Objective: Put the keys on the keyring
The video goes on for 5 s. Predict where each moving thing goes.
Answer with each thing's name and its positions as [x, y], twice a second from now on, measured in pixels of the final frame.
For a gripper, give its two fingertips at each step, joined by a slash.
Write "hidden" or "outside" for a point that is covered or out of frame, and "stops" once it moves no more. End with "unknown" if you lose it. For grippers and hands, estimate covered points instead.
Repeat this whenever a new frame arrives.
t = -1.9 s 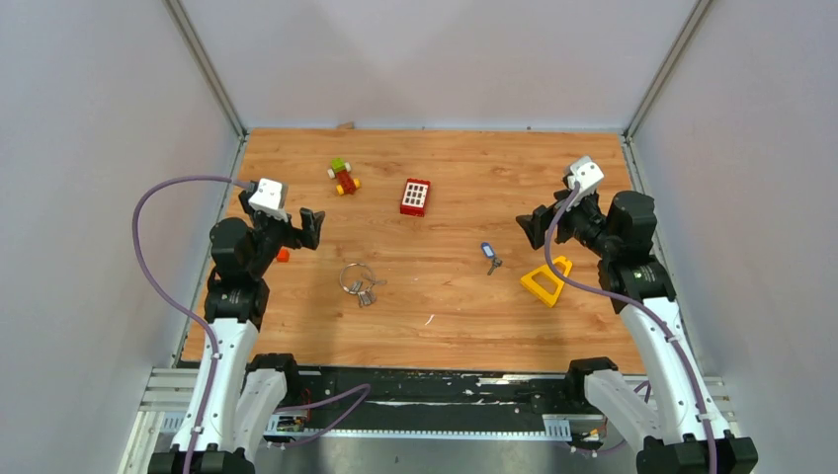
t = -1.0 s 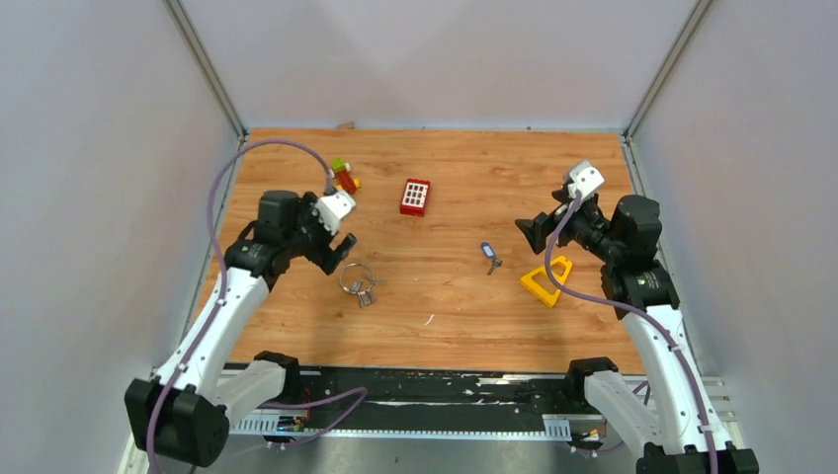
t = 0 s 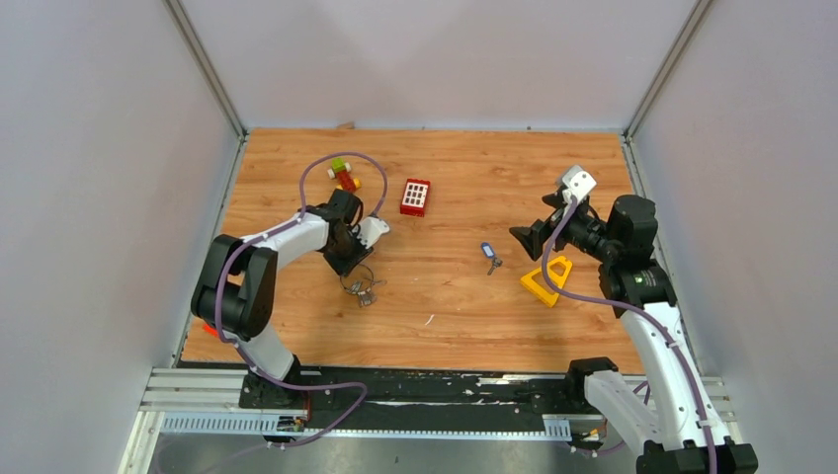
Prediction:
metal keyring with keys: [359, 283] [369, 274] [395, 254] [414, 242] [419, 237] [418, 234] [418, 236] [415, 241] [415, 246] stops
robot's left gripper: [343, 269]/[348, 275] [354, 266]/[354, 266] [387, 241]/[387, 241] [402, 229]/[402, 229] [406, 221]/[406, 221] [404, 221]/[404, 221] [403, 221]/[403, 221] [401, 225]/[401, 225] [401, 230]/[401, 230] stops
robot's right gripper: [511, 228]/[541, 198] [509, 231]/[539, 200] [468, 249]/[483, 219] [435, 270]/[438, 241] [425, 266]/[425, 249] [428, 259]/[428, 253] [430, 260]/[431, 255] [435, 260]/[435, 255] stops

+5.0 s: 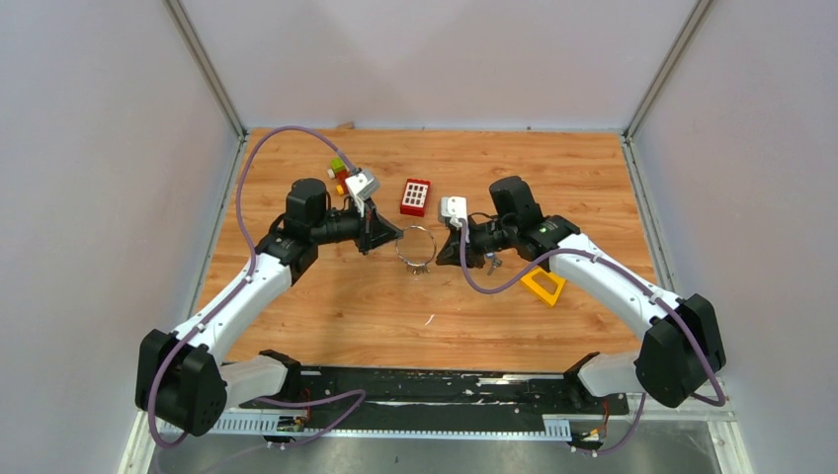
metal keyring with keys: [416, 249] [420, 248] [420, 247] [419, 250] [419, 246] [421, 246] [423, 245] [418, 247] [414, 263] [416, 272] [412, 277]
robot's left gripper: [402, 234]/[402, 234] [406, 232]/[406, 232] [406, 232]/[406, 232] [405, 234]/[405, 234] [402, 234]/[402, 234] [407, 232]/[407, 232] [407, 232]/[407, 232] [403, 234]/[403, 234] [398, 253]/[398, 253] [398, 260]/[398, 260] [396, 265]/[396, 265]
robot's right gripper: [436, 262]/[436, 259] [430, 273]/[430, 259] [429, 268]/[429, 265] [434, 270]/[434, 267] [439, 271]/[439, 267] [431, 275]/[430, 254] [432, 269]/[432, 264] [441, 266]/[441, 261] [438, 277]/[438, 273] stops

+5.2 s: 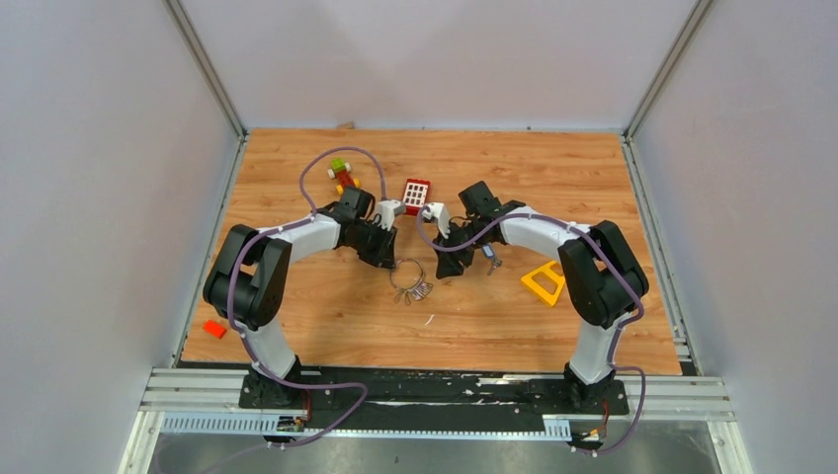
metal keyring with keys: [410, 279] [412, 281] [414, 282] [414, 282] [414, 283] [411, 285] [412, 283] [421, 274] [424, 264] [421, 259] [416, 258]
robot's left gripper: [392, 266]/[394, 267] [378, 254]/[395, 267] [389, 293]/[399, 304] [397, 293]/[403, 300] [399, 295]/[400, 295] [399, 284]/[399, 284] [414, 273]/[414, 273] [421, 269]/[421, 269] [420, 261]/[420, 261] [417, 254]/[417, 254] [418, 252]/[418, 252]
robot's right gripper: [438, 275]/[441, 266] [446, 272]/[449, 262] [461, 272]/[464, 261] [464, 274]/[467, 263] [464, 275]/[467, 264] [463, 263]/[466, 252] [444, 270]/[444, 254] [434, 277]/[433, 262] [431, 272]/[432, 257] [425, 275]/[426, 260] [418, 269]/[420, 255]

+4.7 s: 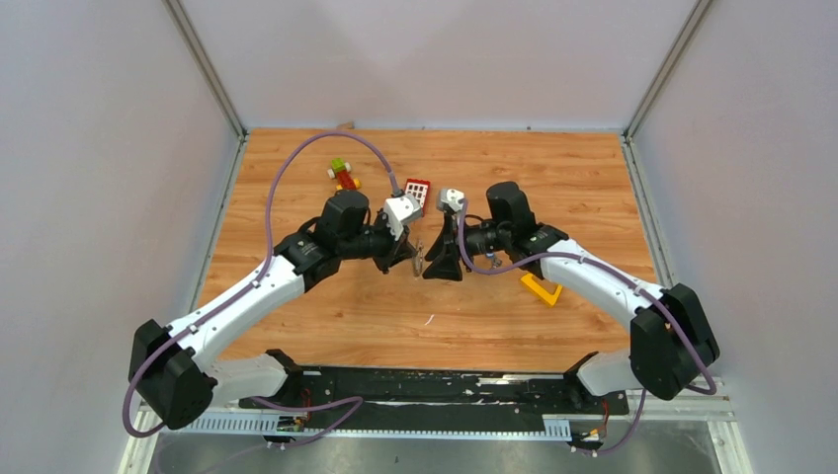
metal keyring with keys: [419, 258] [414, 258] [416, 253] [420, 246] [424, 242] [428, 238] [430, 236] [430, 240] stops
robot's left gripper: [417, 253]/[417, 253] [418, 252]/[418, 252] [419, 252]/[419, 252] [419, 253]/[419, 253] [426, 255]/[426, 255] [421, 257]/[425, 274] [422, 244]/[427, 267] [429, 230]/[434, 251] [433, 239]/[436, 252] [437, 242]/[438, 250] [433, 246]/[433, 246]
robot's right gripper: [423, 274]/[424, 259] [417, 267]/[419, 253] [418, 260]/[419, 256] [423, 258]/[424, 257] [428, 256]/[428, 254] [434, 247]/[434, 246] stops

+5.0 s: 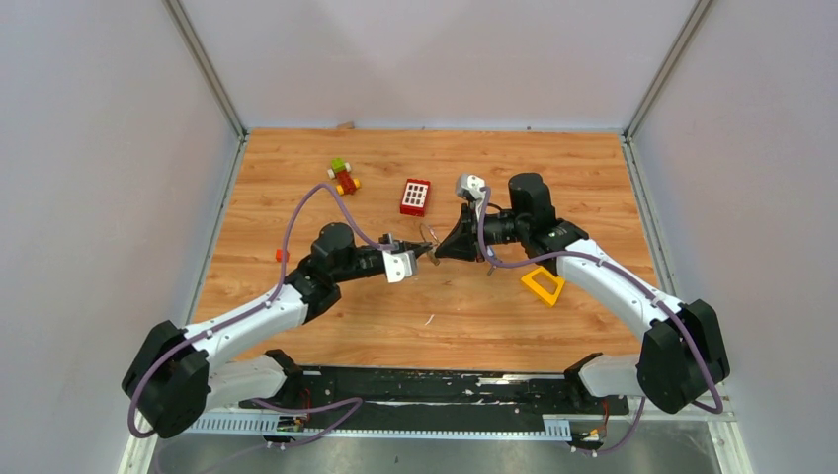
metal keyring with keys: [429, 244] [428, 258] [428, 250] [431, 268] [437, 268] [442, 267] [435, 271] [434, 263] [436, 251] [439, 241] [439, 241]
robot's left gripper: [432, 247]/[432, 247] [424, 251]/[424, 251] [429, 244]/[429, 244] [427, 259]/[427, 259] [429, 266]/[429, 266] [431, 264]/[431, 264] [431, 265]/[431, 265] [428, 261]/[429, 270] [415, 240]/[419, 259] [424, 233]/[427, 249] [429, 232]/[431, 244]
robot's right gripper: [436, 251]/[436, 249] [436, 252]/[436, 251] [439, 244]/[440, 243] [443, 252]/[446, 233] [438, 266]/[437, 253] [435, 269]/[434, 258] [433, 262]/[433, 260] [433, 260]/[433, 258] [435, 243]/[436, 241] [439, 234]/[439, 232] [437, 231]/[438, 229]

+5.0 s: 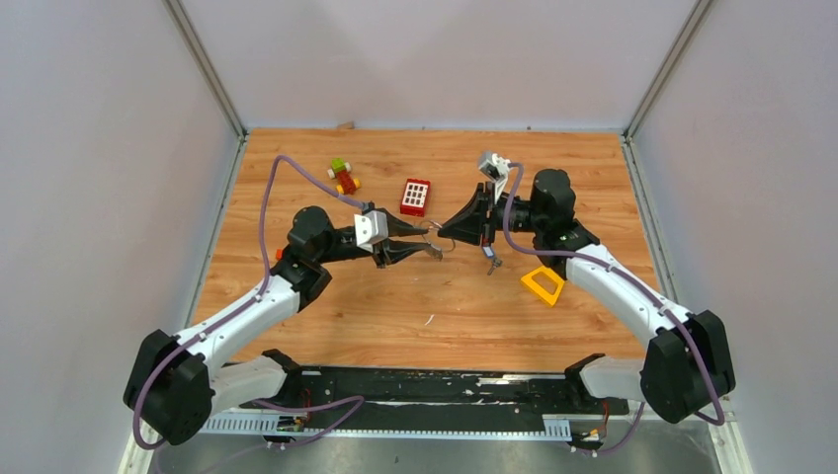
metal keyring with keys: [439, 241] [439, 243] [439, 244] [439, 244] [441, 247] [439, 263] [436, 273] [433, 275] [433, 281] stops
robot's left gripper: [429, 232]/[431, 244] [429, 225]/[431, 234] [429, 229]/[431, 238] [431, 235]/[431, 235] [433, 235]/[433, 235] [424, 250]/[424, 250] [428, 260]/[428, 260] [428, 263]/[428, 263] [429, 265]/[429, 265] stops
robot's right gripper: [437, 231]/[438, 229] [437, 235]/[437, 233] [437, 235]/[437, 233] [437, 235]/[437, 234] [440, 244]/[442, 234] [444, 252]/[444, 237] [434, 269]/[432, 260] [433, 272]/[432, 263] [432, 274]/[430, 265] [436, 271]/[434, 262] [434, 270]/[432, 259]

